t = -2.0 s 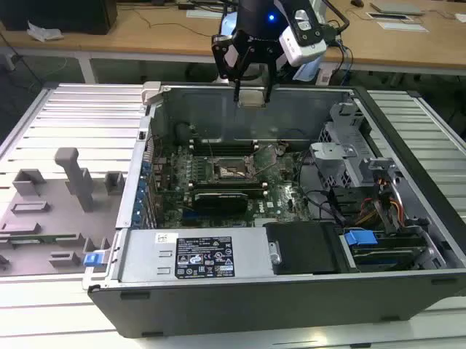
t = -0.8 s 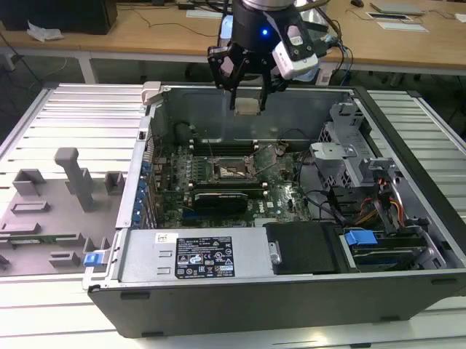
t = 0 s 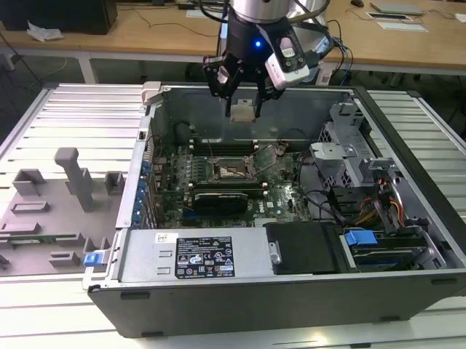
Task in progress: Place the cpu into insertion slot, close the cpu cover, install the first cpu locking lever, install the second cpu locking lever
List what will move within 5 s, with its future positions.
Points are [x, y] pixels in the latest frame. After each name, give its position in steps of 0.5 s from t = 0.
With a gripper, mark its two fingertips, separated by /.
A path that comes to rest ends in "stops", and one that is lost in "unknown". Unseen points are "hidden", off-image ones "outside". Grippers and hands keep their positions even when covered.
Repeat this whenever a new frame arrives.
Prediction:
square silver CPU: [242, 113] [241, 118] [239, 123] [239, 127] [241, 129] [242, 132] [243, 135] [243, 137] [242, 138] [241, 140] [237, 140]
gripper: [254, 116]/[229, 115] [252, 120]/[228, 119] [251, 124]/[227, 123] [251, 128]/[227, 126] [253, 132]/[230, 128] [255, 135]/[233, 129] [256, 139]/[235, 131] [257, 142]/[238, 132] [257, 144]/[238, 134] [252, 146]/[234, 134] [248, 147]/[231, 134]

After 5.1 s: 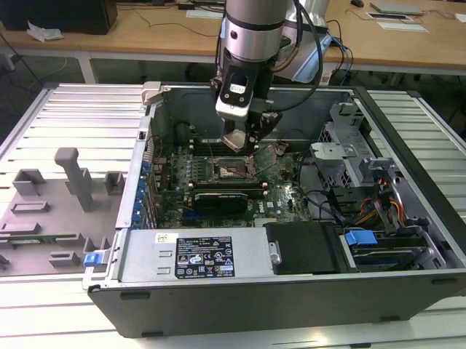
gripper: [248, 147]/[231, 134] [248, 149]/[233, 135] [248, 150]/[235, 135] [247, 151]/[238, 135] [247, 152]/[241, 136] [247, 153]/[241, 137] [249, 155]/[243, 139] [248, 157]/[243, 141] stops

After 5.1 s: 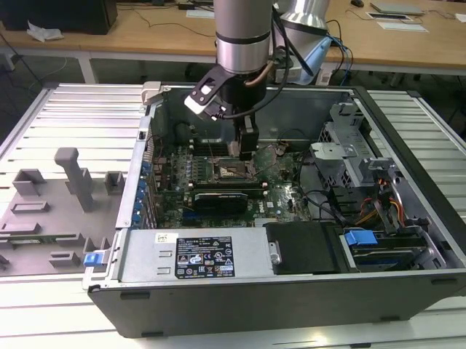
square silver CPU: [240, 148] [238, 150] [238, 152] [237, 155] [236, 157] [235, 159] [235, 161] [234, 163] stops
gripper: [246, 159]/[242, 143] [244, 161]/[240, 145] [242, 162]/[239, 147] [241, 165]/[238, 149] [240, 166]/[237, 151] [239, 168]/[237, 153] [237, 170]/[235, 156] [236, 172]/[234, 157] [235, 174]/[233, 159] stops

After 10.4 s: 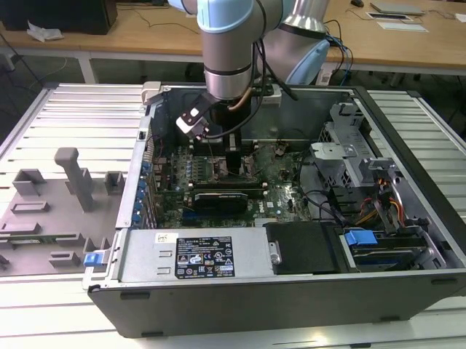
gripper: [234, 174]/[233, 158] [235, 173]/[233, 156] [234, 170]/[234, 161] [234, 166]/[234, 165] [232, 165]/[232, 165] [232, 167]/[232, 167] [232, 168]/[232, 168] [232, 167]/[232, 166] [233, 160]/[233, 159] [233, 153]/[233, 152] [234, 147]/[234, 147]

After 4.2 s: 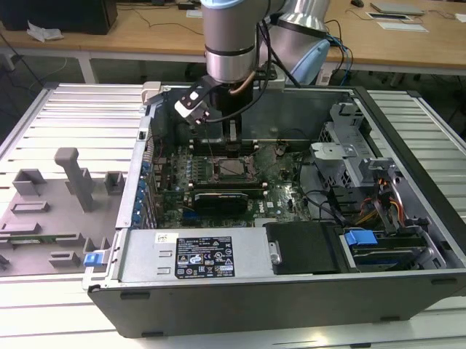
gripper: [233, 157]/[233, 156] [234, 150]/[234, 150] [234, 147]/[234, 147] [234, 147]/[234, 147] [234, 147]/[234, 147] [234, 146]/[234, 145] [235, 143]/[235, 143] [250, 144]/[249, 143] [268, 144]/[267, 143] [281, 144]/[281, 143] [286, 145]/[286, 144]

